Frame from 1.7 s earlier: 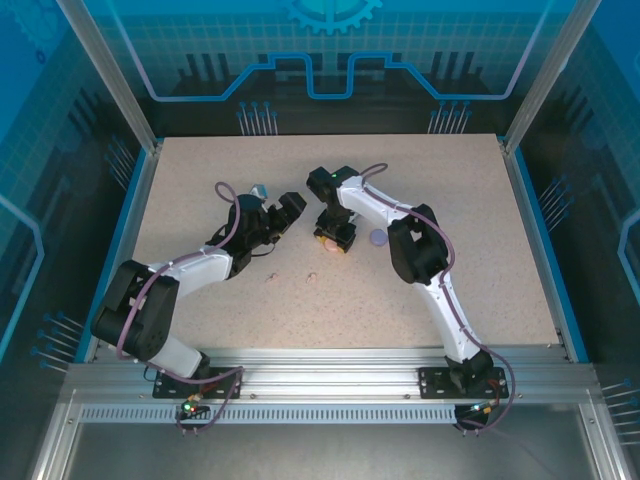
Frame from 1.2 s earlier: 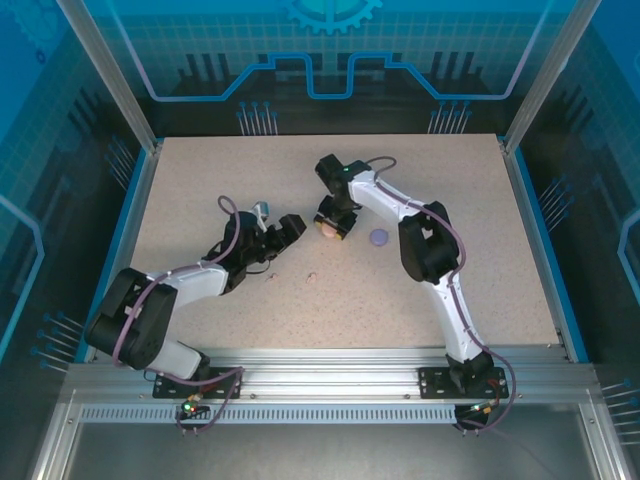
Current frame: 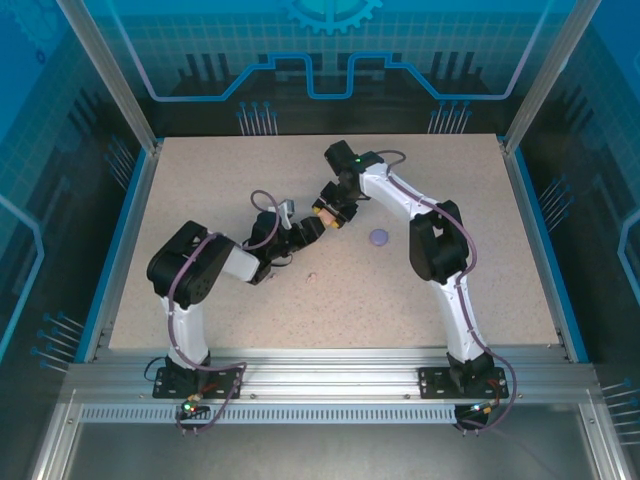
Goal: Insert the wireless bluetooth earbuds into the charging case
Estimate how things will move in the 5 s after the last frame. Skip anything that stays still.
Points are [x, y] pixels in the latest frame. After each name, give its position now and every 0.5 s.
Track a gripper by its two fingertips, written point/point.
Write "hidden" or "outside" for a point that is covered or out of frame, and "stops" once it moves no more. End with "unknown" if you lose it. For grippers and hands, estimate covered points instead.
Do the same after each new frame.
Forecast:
pink charging case: [326, 217] [325, 215] [324, 214] [323, 213] [325, 211] [326, 208] [326, 205] [325, 202] stops
robot's left gripper: [313, 231]/[324, 224] [318, 223]/[326, 218] [321, 220]/[325, 217] [322, 222]/[325, 220] [322, 214]/[325, 213] [324, 214]/[326, 214] [324, 213]/[326, 212] [323, 206]/[325, 205] stops
robot's right gripper: [319, 214]/[330, 223] [315, 214]/[326, 223] [315, 213]/[326, 222] [320, 186]/[338, 204] [348, 193]/[366, 204] [333, 196]/[346, 201] [330, 207]/[342, 211] [345, 212]/[357, 218] [343, 206]/[352, 210] [333, 208]/[342, 210] [332, 204]/[339, 206]

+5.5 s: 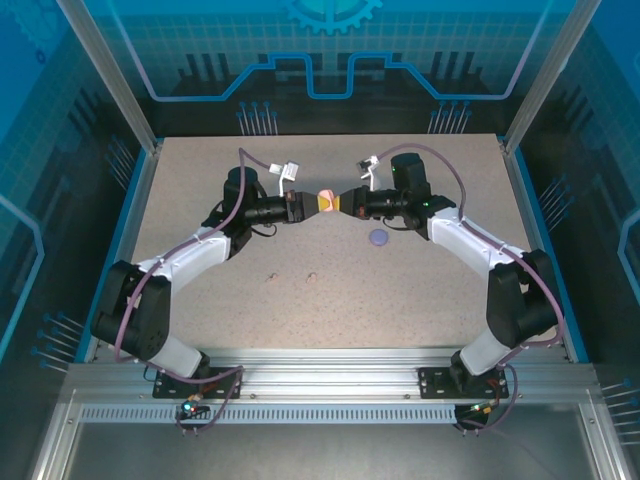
pink charging case: [326, 200] [329, 196] [337, 195] [340, 197] [341, 199] [341, 200] [341, 201] [341, 206] [319, 205] [288, 197] [272, 191]
robot's left gripper: [325, 205]/[327, 204] [324, 207]/[331, 205] [309, 199]/[324, 195] [321, 190]/[332, 188] [334, 205]/[342, 203] [335, 207]/[341, 205] [337, 206]/[341, 205] [339, 207]/[340, 207] [318, 215]/[321, 214] [289, 208]/[293, 209] [262, 189]/[267, 190]
robot's right gripper: [333, 205]/[333, 205] [335, 202]/[335, 202] [348, 193]/[348, 193] [350, 194]/[350, 194] [347, 198]/[347, 198] [348, 198]/[348, 198] [347, 199]/[347, 199] [348, 201]/[350, 199] [360, 189]/[375, 186] [337, 235]/[356, 236] [322, 266]/[342, 268]

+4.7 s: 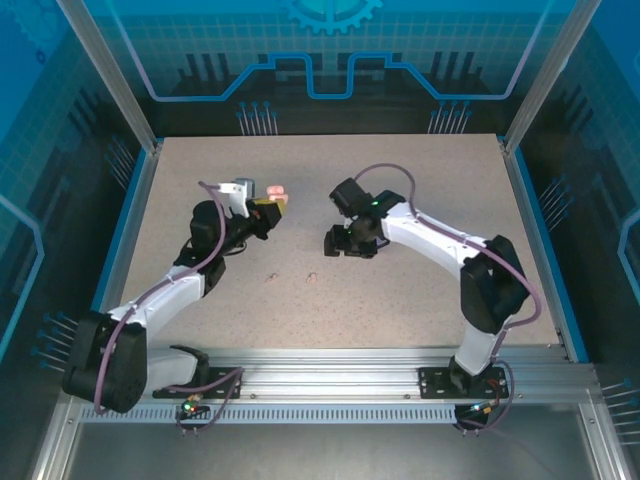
pink charging case: [277, 195] [268, 189] [260, 183] [253, 178] [253, 178] [254, 178] [255, 179] [257, 179] [261, 180] [280, 177] [302, 173]
robot's left gripper: [277, 201]/[281, 202] [257, 186]/[262, 187] [254, 184]/[259, 185] [254, 184]/[259, 184] [254, 184]/[259, 184] [254, 184]/[260, 185] [255, 185]/[260, 185] [257, 186]/[262, 187] [260, 186]/[265, 187] [291, 197]/[296, 200] [308, 179]/[312, 183]
robot's right gripper: [332, 252]/[352, 254] [316, 272]/[335, 274] [308, 273]/[324, 276] [309, 277]/[321, 279] [313, 279]/[319, 280] [313, 278]/[321, 280] [313, 278]/[320, 279] [314, 278]/[319, 279] [321, 274]/[323, 274] [346, 233]/[348, 233] [369, 184]/[369, 184]

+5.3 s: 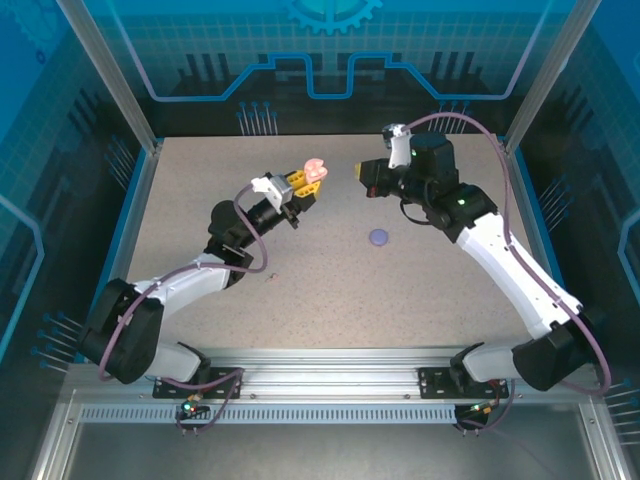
pink earbud: hidden [340, 173] [331, 174] [328, 174] [326, 175] [328, 175] [332, 176] [335, 178] [338, 177] [335, 176] [330, 176]
robot's right gripper: [361, 167]/[361, 167] [346, 165]/[346, 165] [336, 170]/[336, 170] [333, 171]/[333, 171] [331, 170]/[331, 170] [331, 171]/[331, 171] [334, 176]/[334, 176] [335, 178]/[335, 178] [347, 169]/[347, 169] [343, 168]/[343, 168] [336, 171]/[336, 171]

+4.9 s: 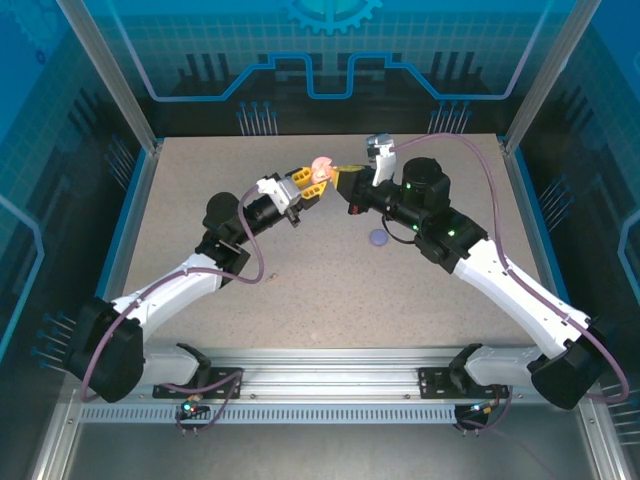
pink charging case: [322, 169] [322, 170] [323, 171] [325, 173] [326, 175] [326, 176] [323, 174] [307, 166] [273, 155] [251, 147] [250, 147]
pink earbud: [329, 176] [334, 173] [332, 172] [328, 173] [327, 176] hidden hidden [310, 169] [277, 158] [256, 149] [255, 149]
robot's left gripper: [320, 174]/[324, 181] [320, 174]/[324, 181] [321, 176]/[326, 183] [322, 177]/[326, 184] [323, 179]/[327, 185] [325, 180]/[330, 186] [324, 179]/[329, 185] [306, 172]/[311, 177] [269, 160]/[275, 163] [251, 154]/[258, 156] [250, 153]/[257, 156]
robot's right gripper: [336, 171]/[336, 171] [343, 168]/[343, 168] [338, 165]/[338, 165] [335, 168]/[335, 168] [334, 173]/[334, 173] [327, 172]/[335, 168] [326, 159]/[349, 150] [346, 200]/[370, 203] [289, 257]/[314, 262] [270, 277]/[289, 282] [275, 280]/[285, 282]

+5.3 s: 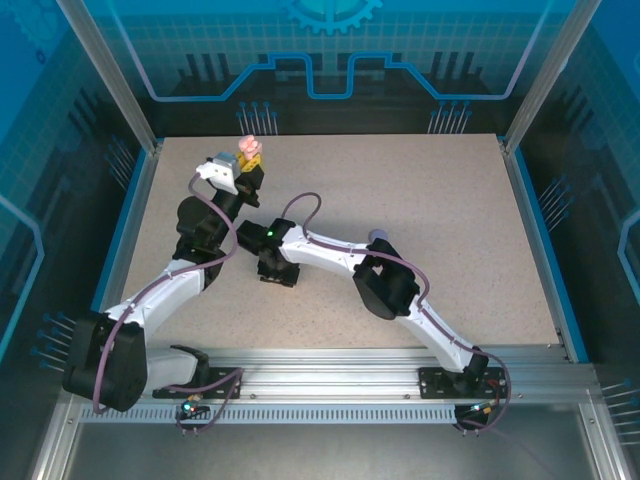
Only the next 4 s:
pink earbud: hidden hidden [274, 276] hidden hidden hidden hidden [333, 275] [333, 275]
robot's right gripper: [275, 279]/[286, 282] [278, 275]/[288, 277] [278, 272]/[289, 274] [280, 274]/[286, 275] [296, 276]/[300, 276] [329, 268]/[333, 267] [328, 273]/[336, 269] [329, 269]/[345, 267] [327, 271]/[339, 270]

